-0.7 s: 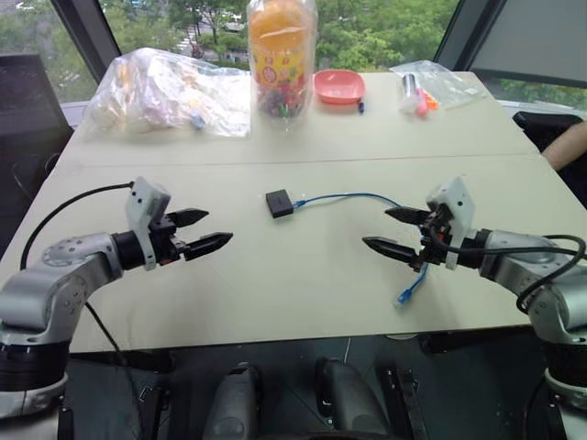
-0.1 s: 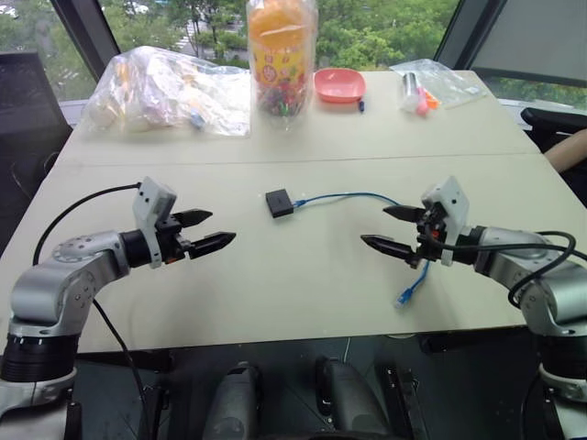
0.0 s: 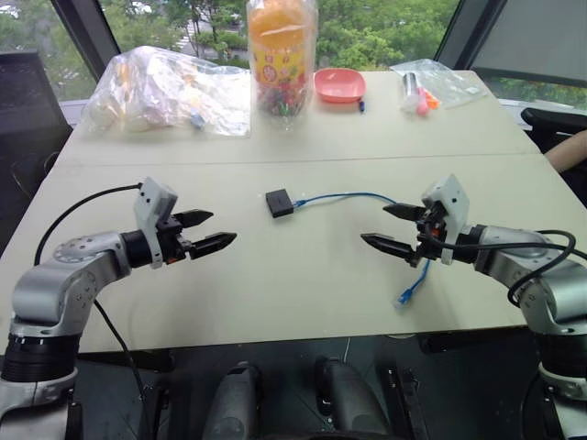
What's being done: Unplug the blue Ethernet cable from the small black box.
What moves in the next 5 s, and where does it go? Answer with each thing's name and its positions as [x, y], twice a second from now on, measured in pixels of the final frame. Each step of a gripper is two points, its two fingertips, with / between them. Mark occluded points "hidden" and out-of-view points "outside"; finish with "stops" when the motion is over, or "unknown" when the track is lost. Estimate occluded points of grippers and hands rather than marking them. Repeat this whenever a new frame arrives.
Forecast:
small black box: [280, 203] [276, 203] [273, 203] [279, 180] [295, 148] [297, 150] [293, 154] [287, 157] [281, 150] [280, 151] [281, 156]
blue Ethernet cable: [387, 213] [384, 211] [381, 210] [384, 209] [396, 205] [398, 205] [392, 204] [387, 198] [388, 191] [390, 190] [394, 191]
left gripper: [214, 214]/[238, 235] [207, 211]/[228, 236] [200, 209]/[219, 237] [195, 199]/[216, 222] [228, 160]/[244, 172] [289, 140]/[294, 145] [293, 139]/[296, 145] [291, 141]/[294, 146] [283, 133]/[287, 137] [281, 133]/[285, 137] [282, 138]/[286, 142]
right gripper: [382, 208]/[360, 236] [345, 201]/[328, 228] [308, 195]/[295, 220] [296, 186]/[294, 192] [313, 156]/[313, 161] [317, 156]/[316, 161] [325, 162]/[313, 171] [316, 171]/[290, 178] [303, 158]/[294, 163] stops

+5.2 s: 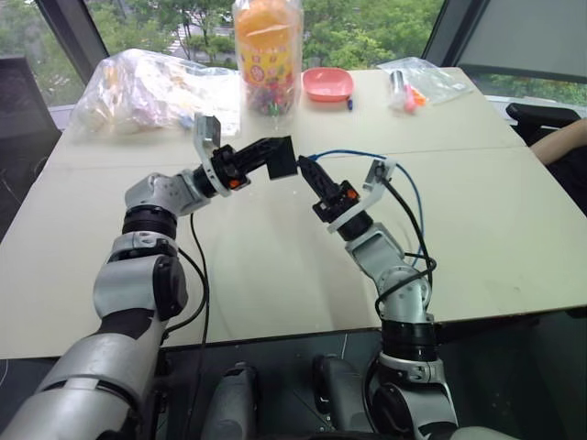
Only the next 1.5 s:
small black box: [281, 158] [263, 158] [277, 163] [291, 167]
blue Ethernet cable: [396, 191] [440, 205] [452, 220] [449, 225]
left gripper: [282, 139]/[285, 144] [264, 142]/[268, 147] [280, 149]/[285, 154] [294, 154]/[301, 159]
right gripper: [301, 156]/[297, 160] [351, 154]/[348, 158] [380, 165]/[365, 170] [382, 190]/[352, 195]

